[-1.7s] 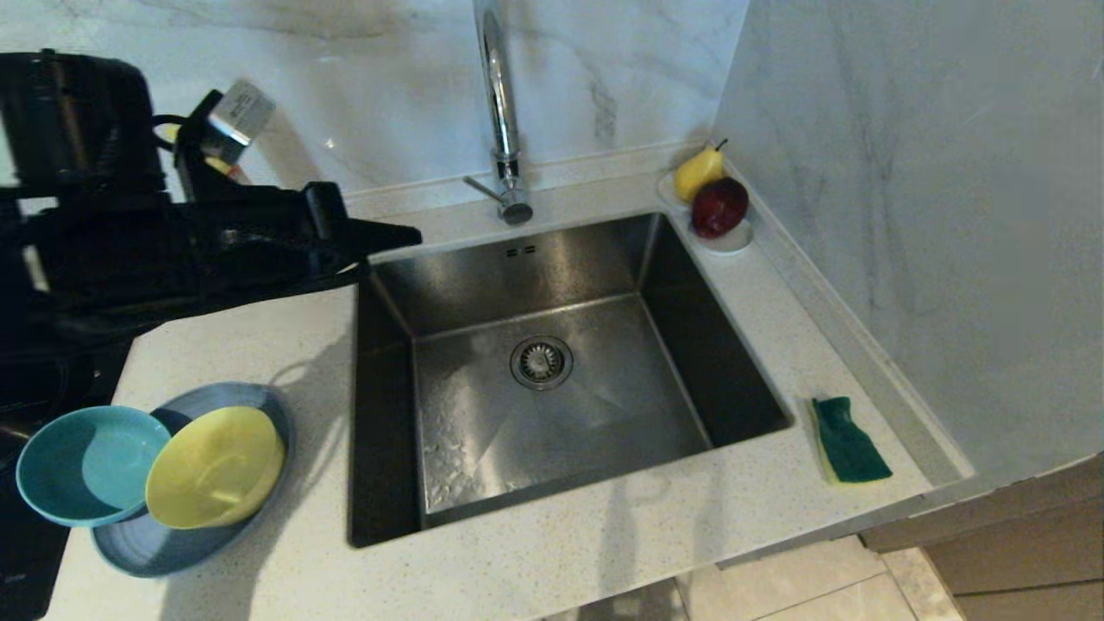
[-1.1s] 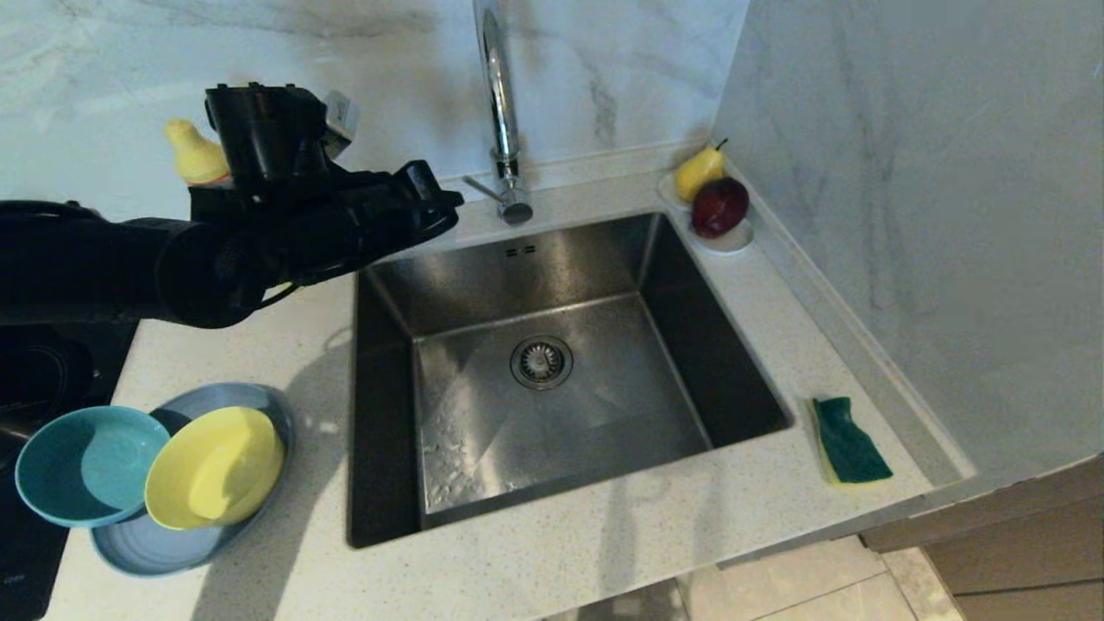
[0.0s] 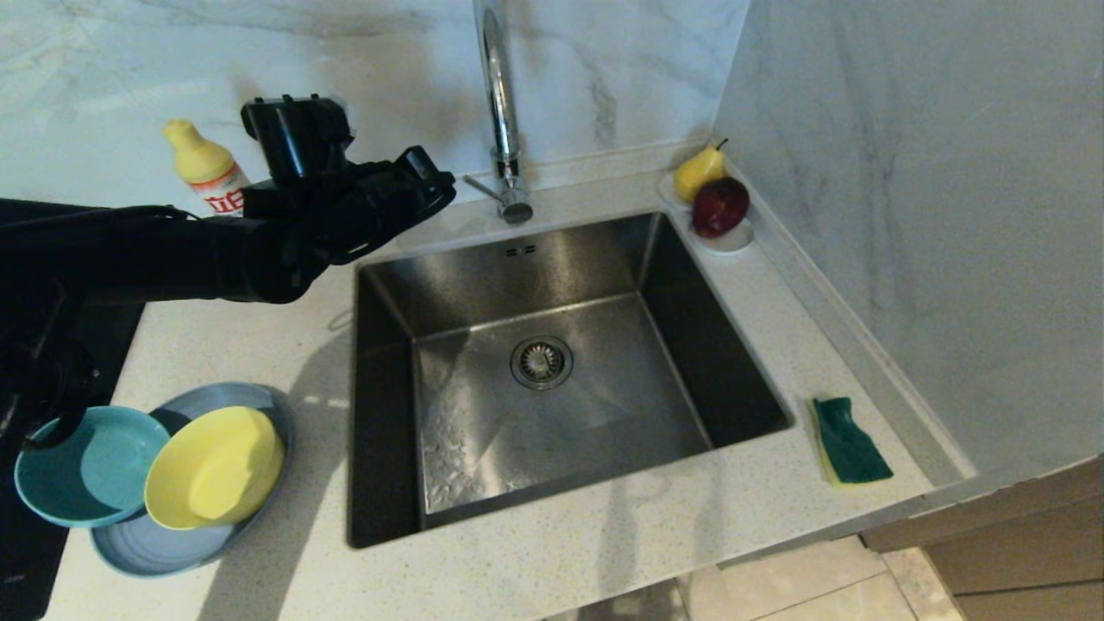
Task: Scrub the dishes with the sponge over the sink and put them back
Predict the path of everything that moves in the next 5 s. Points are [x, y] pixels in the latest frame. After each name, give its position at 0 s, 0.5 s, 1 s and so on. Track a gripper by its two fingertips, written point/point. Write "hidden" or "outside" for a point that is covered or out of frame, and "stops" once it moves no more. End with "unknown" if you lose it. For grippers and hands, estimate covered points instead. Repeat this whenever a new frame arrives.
robot's left gripper: [446, 178]/[447, 177] [452, 174]/[453, 174] [456, 177]/[456, 176] [458, 187]/[459, 186] [453, 178]/[454, 177] [448, 162]/[449, 161] [455, 171]/[455, 171] [459, 173]/[459, 173] [465, 182]/[466, 182] [462, 193]/[462, 193] [469, 215]/[469, 215]

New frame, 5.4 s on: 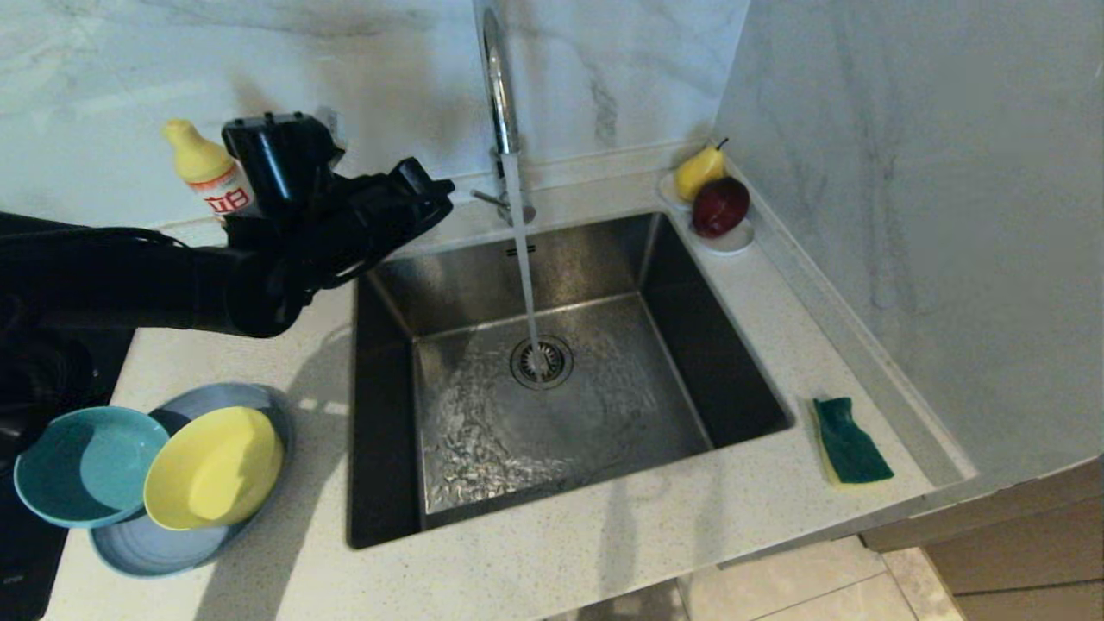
robot's left gripper: [446, 185]/[447, 185] [345, 155]/[346, 154] [90, 190]/[92, 190] outside outside outside outside stops

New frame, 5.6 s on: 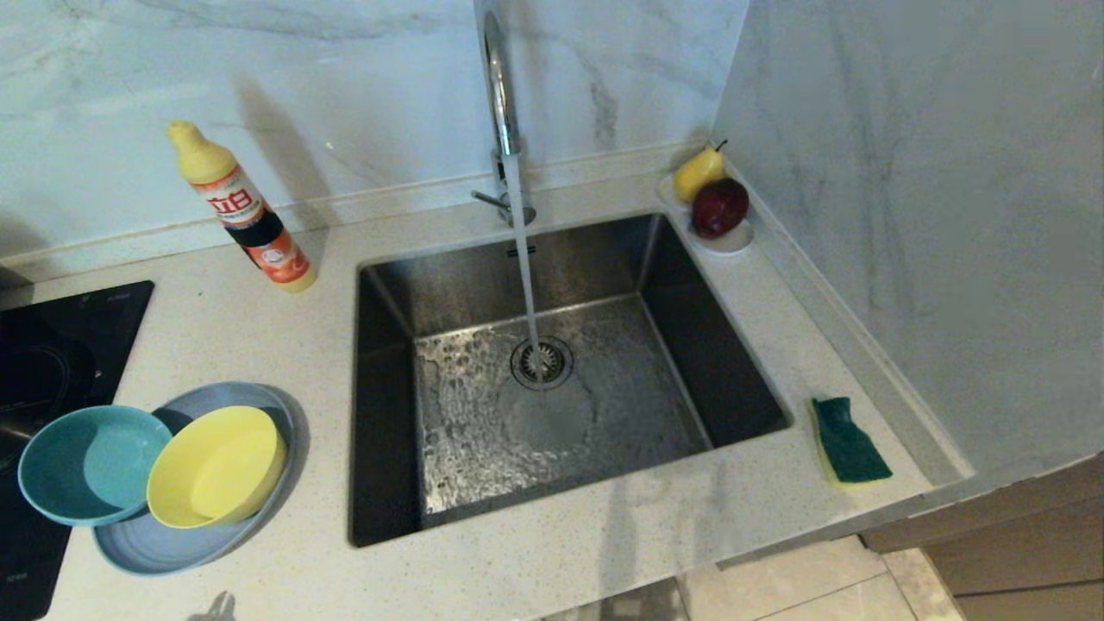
green and yellow sponge: [849, 442] [849, 442] [849, 442] [849, 442] [849, 442] [849, 442] [848, 440] [847, 438] [848, 432] [845, 428] [823, 444]
robot's right gripper: outside [1053, 455]/[1055, 454] [938, 499]/[982, 472] [861, 507]/[925, 476] [822, 503]/[892, 477] [808, 478]/[880, 454] [806, 472]/[880, 448] [825, 460]/[854, 451] [839, 453]/[841, 453] [833, 444]/[835, 443] [810, 473]/[812, 472]

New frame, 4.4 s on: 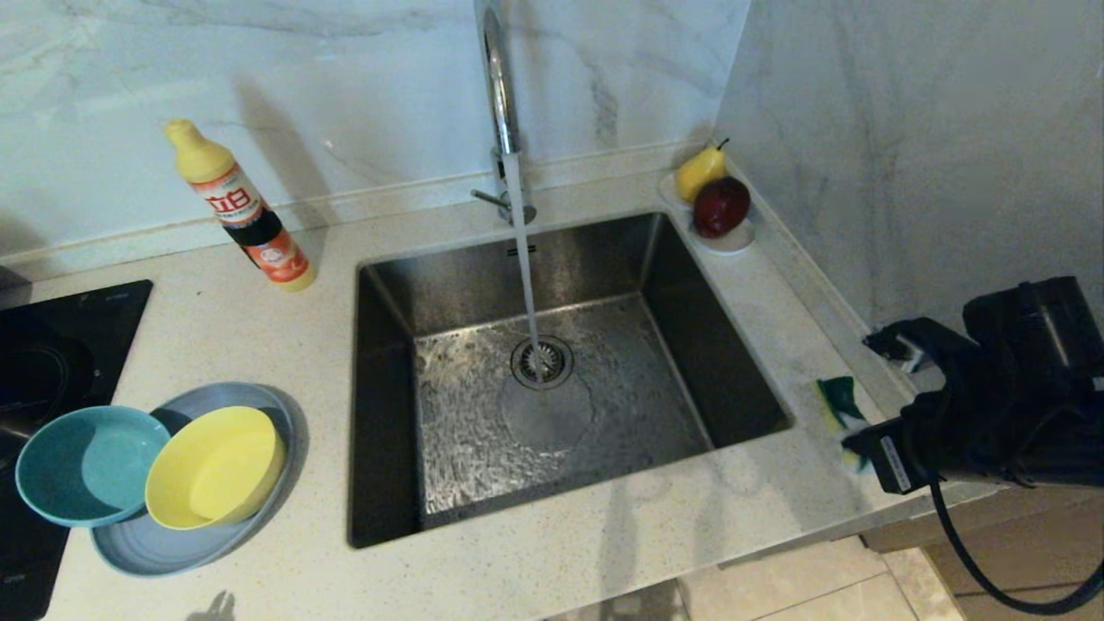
green and yellow sponge: [850, 424] [825, 441] [807, 448] [779, 438] [778, 447] [777, 453] [781, 449] [784, 446] [775, 444] [763, 442] [754, 442]
robot's left gripper: outside outside outside outside outside outside outside outside outside outside outside/[15, 514]
robot's right gripper: [839, 445]/[841, 444] [812, 468]/[814, 467] [800, 473]/[802, 472] [769, 464]/[771, 463] [761, 470]/[763, 469] [769, 481]/[771, 480] [776, 469]/[778, 469] [775, 470]/[777, 469] [765, 472]/[766, 471] [754, 468]/[756, 468] [740, 468]/[742, 467]

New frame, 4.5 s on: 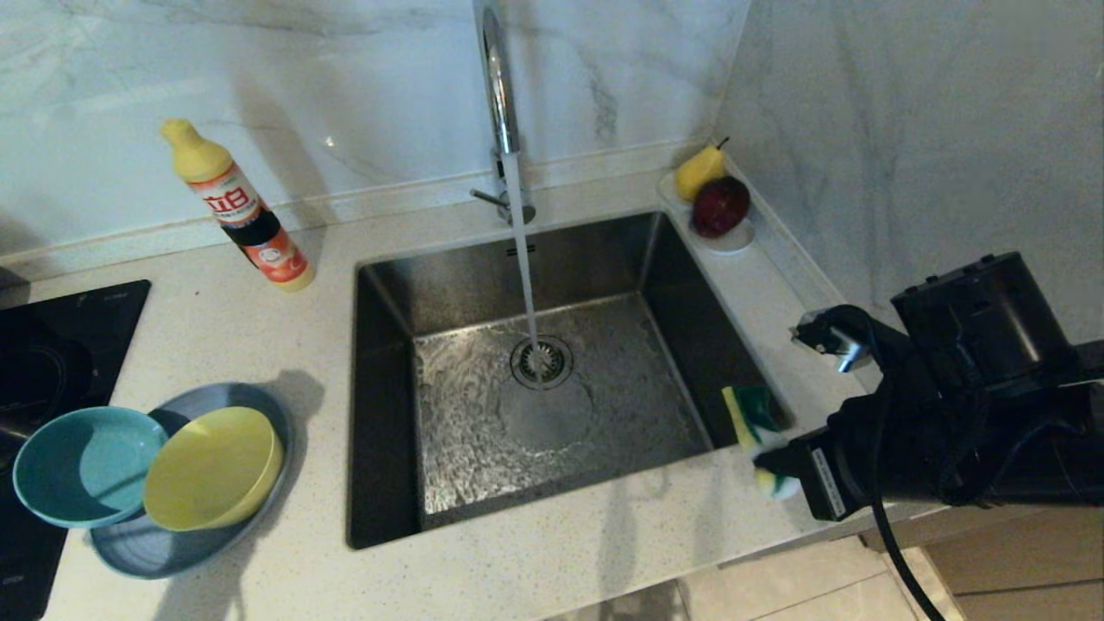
green and yellow sponge: [762, 442] [753, 442] [744, 442] [737, 441] [735, 438] stops
teal bowl: [93, 466] [93, 466] [93, 466] [93, 466] [92, 467] [92, 467] [91, 467] [91, 465] [91, 453] [91, 429] [41, 374]
robot's left gripper: outside outside/[17, 516] outside/[23, 540] outside/[56, 489] outside/[72, 443] outside/[67, 428] outside/[77, 432] outside/[60, 438] [22, 452]/[24, 452] [19, 444]/[21, 443] outside
robot's right gripper: [753, 467]/[754, 466] [739, 468]/[741, 467] [731, 467]/[733, 466] [730, 466]/[732, 466] [726, 464]/[727, 464] stops

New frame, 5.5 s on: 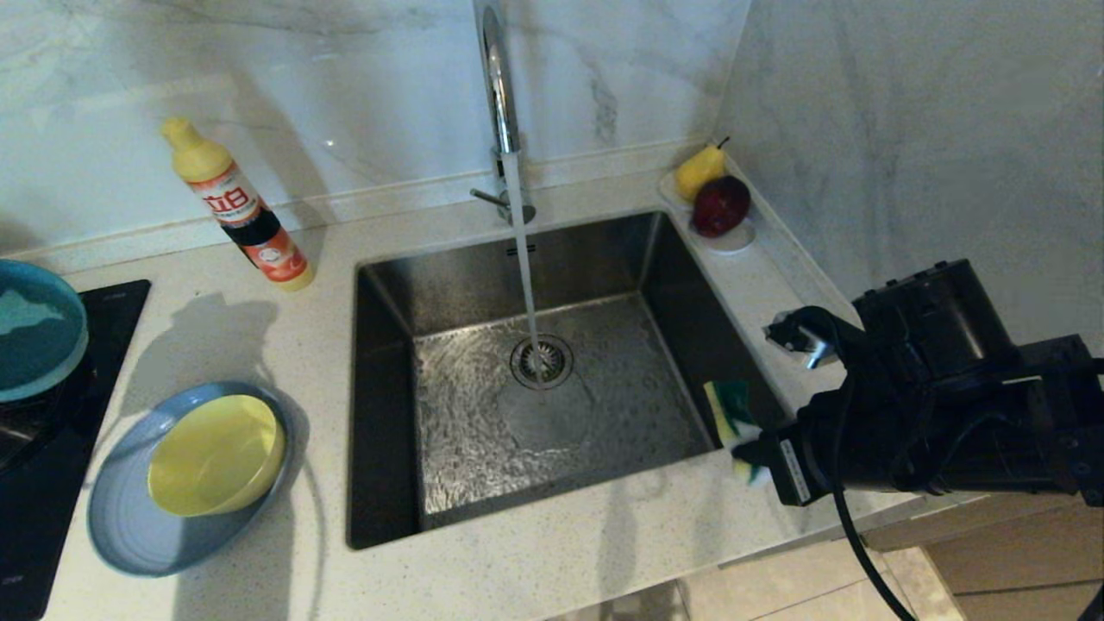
teal bowl: [5, 331] [23, 372] [29, 408] [7, 431] [26, 447] [26, 447] [26, 447] [26, 447] [21, 448] [6, 425] [8, 299]
robot's left gripper: outside outside outside outside outside outside/[4, 455] outside/[33, 460] outside/[15, 463] outside/[1, 492] outside outside

